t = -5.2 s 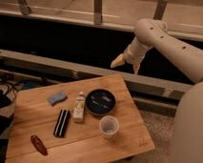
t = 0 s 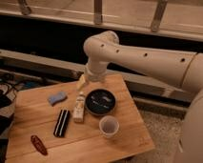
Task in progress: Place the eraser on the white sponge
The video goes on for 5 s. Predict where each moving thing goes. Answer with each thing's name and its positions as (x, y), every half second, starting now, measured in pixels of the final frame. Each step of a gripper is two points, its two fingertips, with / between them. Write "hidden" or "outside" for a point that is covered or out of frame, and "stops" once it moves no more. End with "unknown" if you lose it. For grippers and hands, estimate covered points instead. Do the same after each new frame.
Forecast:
robot's right gripper: (79, 91)/(103, 87) (74, 95)/(98, 89) (67, 102)/(91, 95) (66, 105)/(89, 97) (64, 107)/(88, 99) (63, 109)/(87, 100) (61, 111)/(85, 102) (60, 114)/(83, 105) (58, 117)/(81, 108) (55, 121)/(78, 111) (54, 124)/(76, 114)

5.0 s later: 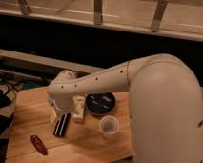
robot's right gripper: (54, 124)/(76, 114) (53, 127)/(75, 116) (53, 130)/(75, 119) (52, 131)/(73, 120) (42, 130)/(64, 119) (46, 133)/(67, 121) (46, 133)/(67, 122) (48, 131)/(69, 121) (50, 130)/(71, 120) (55, 130)/(67, 125) (61, 128)/(64, 126)

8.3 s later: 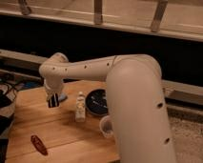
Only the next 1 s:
black eraser with white stripes: (54, 94) (62, 98) (63, 92)
robot's right gripper: (52, 99)/(55, 98) (60, 102)/(63, 101) (61, 97)/(64, 96)

